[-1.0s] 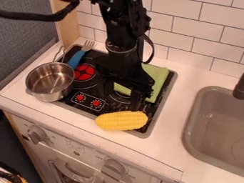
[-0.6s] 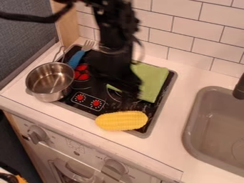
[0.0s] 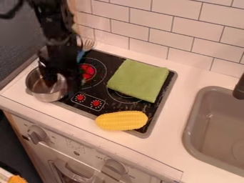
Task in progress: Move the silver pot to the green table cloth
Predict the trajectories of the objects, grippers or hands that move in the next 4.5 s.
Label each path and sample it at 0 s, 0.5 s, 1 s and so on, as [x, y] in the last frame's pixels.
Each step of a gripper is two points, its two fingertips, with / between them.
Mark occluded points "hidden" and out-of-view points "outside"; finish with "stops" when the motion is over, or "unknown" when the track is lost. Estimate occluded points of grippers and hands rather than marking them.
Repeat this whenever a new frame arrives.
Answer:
silver pot: [51, 80] [53, 82] [63, 91] [83, 88] [111, 74] [130, 70] [131, 74] [132, 76] [132, 77] [133, 79]
fork with blue handle: [80, 55] [81, 55] [83, 53] [84, 53] [86, 52] stops
black robot gripper: [50, 85]/[72, 96] [56, 92]/[71, 103] [69, 88]/[76, 92] [97, 80]/[101, 81] [129, 67]/[134, 68] [151, 65]/[156, 66] [149, 73]/[157, 75] [141, 80]/[158, 86] [134, 88]/[159, 97] [128, 94]/[159, 106]

